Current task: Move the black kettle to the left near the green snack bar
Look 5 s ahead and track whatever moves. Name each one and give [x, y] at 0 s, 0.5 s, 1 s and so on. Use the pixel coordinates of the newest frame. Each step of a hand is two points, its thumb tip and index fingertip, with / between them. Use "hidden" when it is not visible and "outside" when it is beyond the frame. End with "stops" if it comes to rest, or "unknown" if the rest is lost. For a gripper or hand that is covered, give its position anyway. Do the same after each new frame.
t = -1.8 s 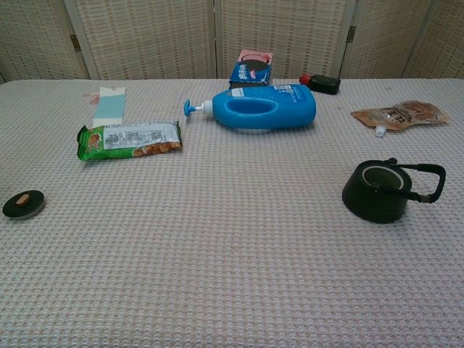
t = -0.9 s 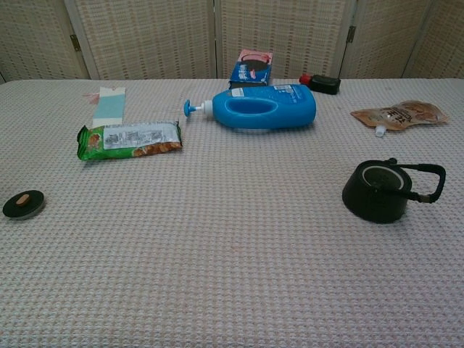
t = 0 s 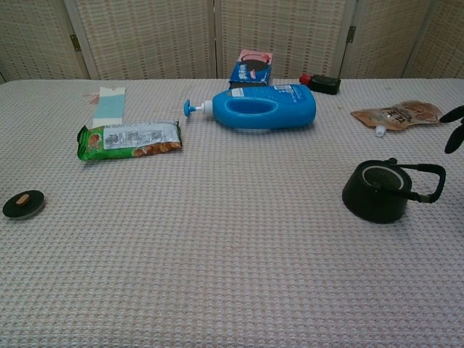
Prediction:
black kettle: [381, 191] [381, 191] [384, 190] [390, 192] [342, 183] [264, 167] [219, 166] [193, 170] [183, 174] [182, 180] [181, 180]
right robot hand: [463, 194]/[447, 152] [439, 199]/[425, 173] [427, 185]/[420, 169] [418, 160]/[417, 150] [354, 138]/[350, 128] [272, 124]/[270, 115] [218, 124]/[215, 116] [188, 131]/[183, 122] [178, 136]/[166, 116] [175, 144]/[139, 84] [192, 130]/[154, 58]

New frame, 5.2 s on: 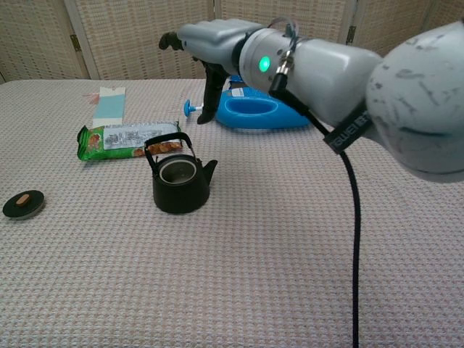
black lid with wooden knob: [24, 204] [24, 204] [24, 204] [24, 204] [24, 204] [24, 204] [25, 199] [64, 172] [139, 155] [176, 158] [183, 161]
right robot hand: [200, 122]/[162, 47] [384, 97]/[379, 28] outside outside outside outside outside outside outside outside outside
left robot hand: outside outside [0, 207]/[41, 162] [2, 217]/[43, 176] [13, 222]/[49, 186] [16, 220]/[41, 191] [19, 215]/[41, 186] [55, 190]/[80, 159] [129, 173]/[155, 144] [166, 175]/[189, 145] [174, 177]/[194, 147]

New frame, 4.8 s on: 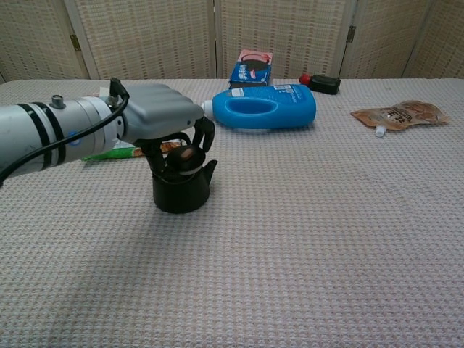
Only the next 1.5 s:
black lid with wooden knob: [186, 159] [179, 163] [177, 167] [178, 169]
left robot hand: [176, 176]/[196, 146] [170, 179]/[189, 149] [164, 178]/[189, 144] [111, 149]/[141, 109]

